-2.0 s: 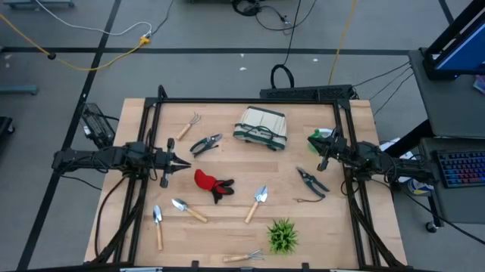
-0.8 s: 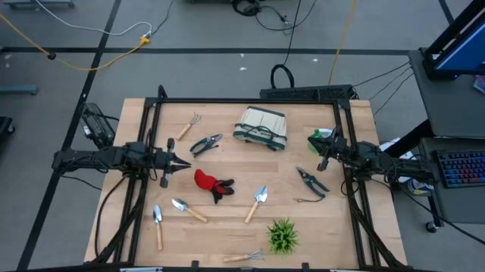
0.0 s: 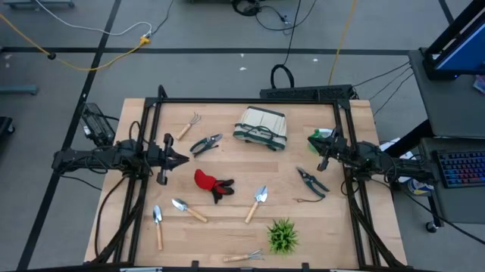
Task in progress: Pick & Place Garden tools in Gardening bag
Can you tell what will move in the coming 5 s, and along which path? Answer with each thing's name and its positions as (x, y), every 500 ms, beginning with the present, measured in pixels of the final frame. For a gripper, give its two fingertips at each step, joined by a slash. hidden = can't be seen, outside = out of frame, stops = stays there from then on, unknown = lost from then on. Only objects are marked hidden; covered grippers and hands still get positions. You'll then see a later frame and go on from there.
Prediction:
robot's left gripper: (190, 159)/(189, 161) (188, 149)/(188, 151) (194, 145)/(195, 151) (219, 136)/(222, 144) (234, 130)/(237, 137) (238, 132)/(240, 138) (238, 132)/(241, 138) (235, 122)/(239, 128) (232, 115)/(236, 120) (238, 110)/(242, 116) (242, 113)/(243, 114)
robot's right gripper: (307, 141)/(307, 141) (306, 145)/(306, 144) (305, 151)/(306, 144) (285, 152)/(286, 145) (276, 152)/(277, 145) stops

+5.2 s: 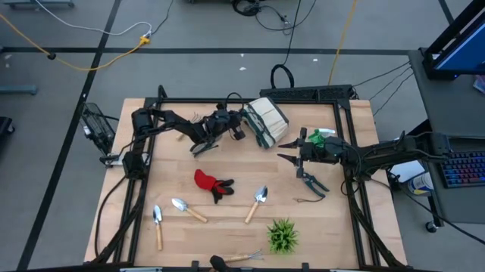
cream and green gardening bag: (266, 122) (269, 124) (269, 126) (269, 126) (269, 126) (268, 125) (268, 125) (270, 124) (269, 123) (266, 129) (263, 135)
robot's left gripper: (244, 114)/(244, 114) (247, 118)/(247, 118) (244, 123)/(244, 123) (238, 117)/(242, 125) (240, 122)/(243, 130) (240, 116)/(243, 123) (241, 113)/(245, 121) (244, 114)/(247, 121) (246, 114)/(246, 114) (246, 122)/(246, 122) (243, 125)/(243, 125)

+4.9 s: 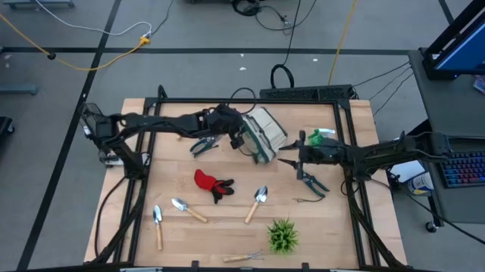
cream and green gardening bag: (263, 134) (263, 137) (264, 140) (263, 140) (262, 141) (262, 146) (262, 155) (258, 158) (256, 158) (257, 150) (257, 147)
robot's left gripper: (243, 124)/(243, 124) (244, 132)/(244, 132) (243, 135)/(243, 135) (243, 135)/(243, 135) (245, 140)/(245, 140) (247, 149)/(247, 149) (246, 150)/(246, 150) (239, 147)/(239, 147) (235, 145)/(235, 145) (233, 133)/(234, 135) (239, 126)/(240, 132)
robot's right gripper: (278, 158)/(279, 149) (274, 159)/(275, 151) (275, 162)/(276, 154) (281, 149)/(283, 143) (284, 141)/(284, 140) (281, 142)/(281, 142) (284, 153)/(284, 153) (280, 156)/(280, 156) (280, 156)/(280, 156) (280, 151)/(280, 151) (279, 149)/(281, 148)

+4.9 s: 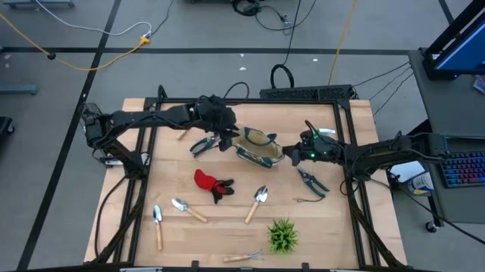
robot's left gripper: (238, 129)/(239, 135) (247, 128)/(247, 135) (256, 134)/(255, 143) (259, 136)/(258, 145) (261, 134)/(260, 142) (258, 112)/(259, 121) (248, 105)/(250, 113) (237, 108)/(239, 117) (216, 113)/(220, 121) (205, 125)/(208, 132) (202, 140)/(206, 147)
robot's right gripper: (280, 149)/(281, 148) (280, 150)/(282, 146) (282, 151)/(284, 144) (282, 152)/(285, 144) (282, 152)/(285, 144) (282, 152)/(285, 144) (282, 152)/(284, 145) (285, 148)/(287, 140) (288, 145)/(291, 136) stops

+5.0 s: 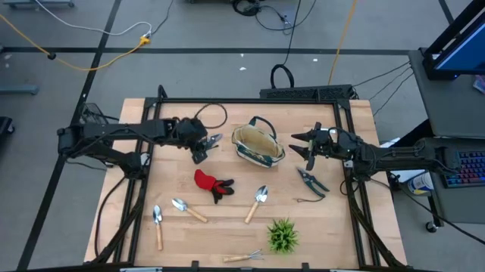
green spray bottle: (319, 141) (319, 141) (319, 141) (319, 141) (319, 140) (317, 138) (315, 137) (308, 132) (283, 122) (267, 129) (262, 134)
robot's left gripper: (202, 140)/(206, 147) (203, 145)/(206, 152) (205, 144)/(209, 151) (208, 143)/(211, 150) (213, 140)/(216, 148) (213, 140)/(216, 148) (213, 140)/(216, 148) (216, 139)/(219, 146) (232, 130)/(234, 138) (241, 133)/(243, 142) (242, 136)/(243, 144)
robot's right gripper: (289, 144)/(292, 136) (291, 139)/(295, 131) (292, 136)/(296, 127) (308, 137)/(312, 128) (317, 134)/(321, 125) (318, 138)/(322, 130) (319, 134)/(320, 133) (309, 124)/(310, 123) (293, 110)/(294, 108) (276, 124)/(276, 121) (268, 133)/(268, 131)

